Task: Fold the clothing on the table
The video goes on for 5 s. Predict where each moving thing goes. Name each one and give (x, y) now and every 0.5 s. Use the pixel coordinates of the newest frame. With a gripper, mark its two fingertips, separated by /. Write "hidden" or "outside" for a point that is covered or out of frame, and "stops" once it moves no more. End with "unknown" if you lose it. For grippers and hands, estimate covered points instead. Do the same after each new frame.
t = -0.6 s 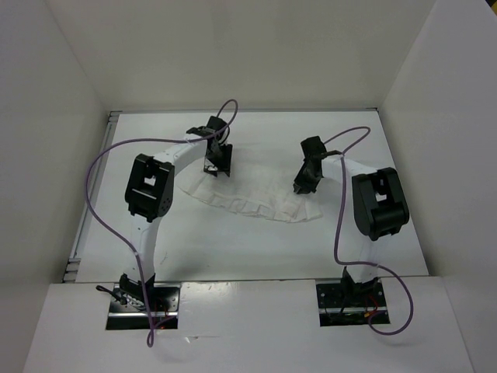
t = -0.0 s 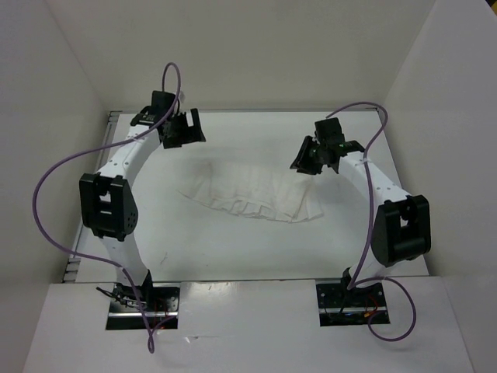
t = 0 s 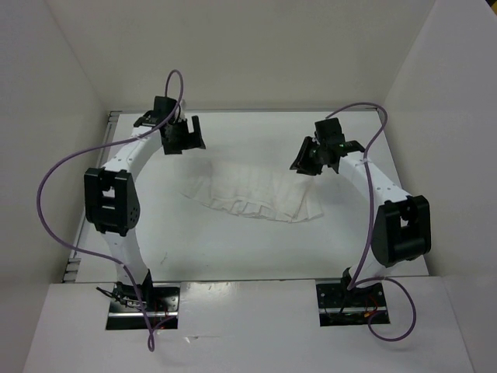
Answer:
white pleated skirt: (253, 191) (253, 191) (253, 192) (252, 194) (252, 192) (252, 192) (253, 191) (257, 189) (260, 186) (263, 183) (261, 180)
robot's left gripper: (184, 152)/(205, 147) (189, 173)/(205, 166) (208, 181)/(221, 175) (217, 193)/(217, 193) (213, 188)/(213, 188) (211, 191)/(211, 191) (212, 191)/(212, 191) (239, 174)/(239, 174) (238, 175)/(238, 175) (233, 177)/(233, 177) (232, 167)/(232, 167)
robot's right gripper: (292, 168)/(297, 170) (292, 169)/(297, 172) (283, 190)/(287, 192) (271, 199)/(274, 200) (272, 175)/(278, 178) (250, 167)/(250, 167) (243, 180)/(243, 180) (231, 179)/(231, 179) (256, 168)/(260, 169) (303, 167)/(310, 170) (306, 191)/(306, 191)

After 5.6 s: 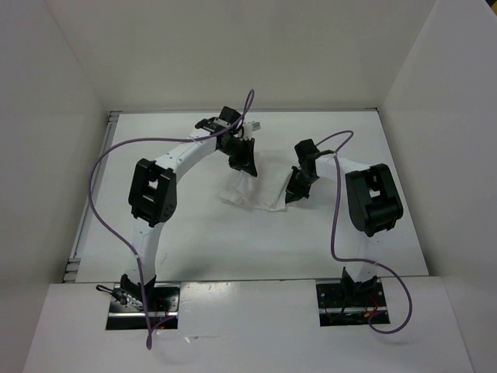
white pleated skirt: (260, 184) (262, 188) (263, 192) (268, 193) (268, 193) (275, 193) (276, 193) (276, 191) (279, 187) (282, 183) (283, 180)
robot's left gripper: (256, 175)/(256, 175) (270, 178)/(270, 178) (272, 196)/(284, 198) (271, 155)/(287, 155) (230, 164)/(245, 160) (227, 170)/(242, 165) (228, 170)/(242, 167) (226, 171)/(241, 167) (224, 176)/(239, 172) (231, 173)/(243, 171) (228, 189)/(242, 187)
robot's right gripper: (285, 202)/(285, 202) (283, 202)/(283, 202) (283, 202)/(283, 202) (302, 189)/(304, 191) (287, 188)/(292, 190) (300, 175)/(310, 180) (301, 188)/(313, 193) (305, 170)/(305, 170) (297, 169)/(298, 169) (309, 141)/(319, 145) (309, 177)/(317, 181)

